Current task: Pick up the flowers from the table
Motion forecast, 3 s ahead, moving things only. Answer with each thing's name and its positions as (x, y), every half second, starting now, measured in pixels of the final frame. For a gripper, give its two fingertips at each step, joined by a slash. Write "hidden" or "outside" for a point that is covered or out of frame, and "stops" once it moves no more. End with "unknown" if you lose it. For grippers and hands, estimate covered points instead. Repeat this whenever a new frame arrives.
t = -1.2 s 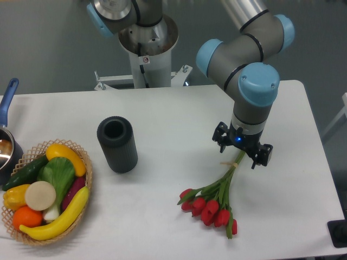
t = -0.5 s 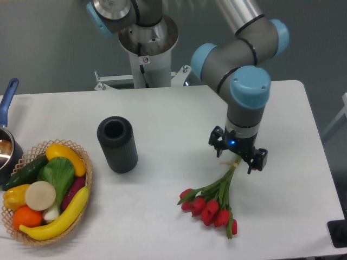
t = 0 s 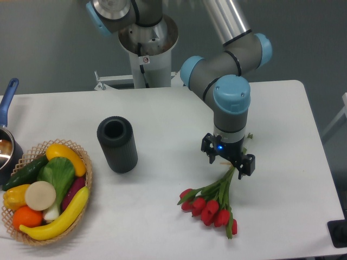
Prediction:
bunch of red tulips: (218, 193) (218, 193) (218, 193) (218, 193) (218, 192) (219, 191) (227, 190)
gripper: (241, 177)/(214, 162) (237, 176)/(212, 162) (241, 183)/(216, 170) (238, 183)/(217, 172) (230, 180)/(226, 178) (230, 179)/(229, 178) (237, 178)/(235, 177)

